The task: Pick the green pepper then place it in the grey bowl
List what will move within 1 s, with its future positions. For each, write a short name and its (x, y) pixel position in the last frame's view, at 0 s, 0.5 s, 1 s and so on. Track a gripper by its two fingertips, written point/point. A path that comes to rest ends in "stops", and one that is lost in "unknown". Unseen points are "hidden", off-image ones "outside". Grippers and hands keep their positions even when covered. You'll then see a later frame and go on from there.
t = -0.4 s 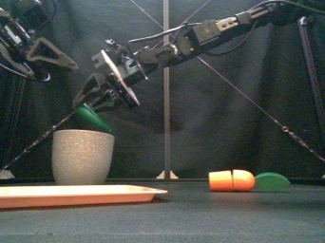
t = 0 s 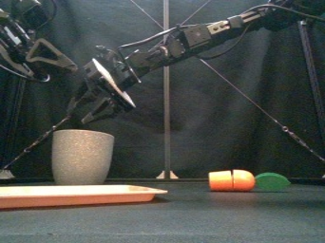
left gripper: (78, 68)/(74, 70) (78, 67)/(75, 69) (82, 60)/(78, 62)
right gripper: (68, 113)/(82, 122) (96, 102)/(109, 113) (147, 58)/(148, 76)

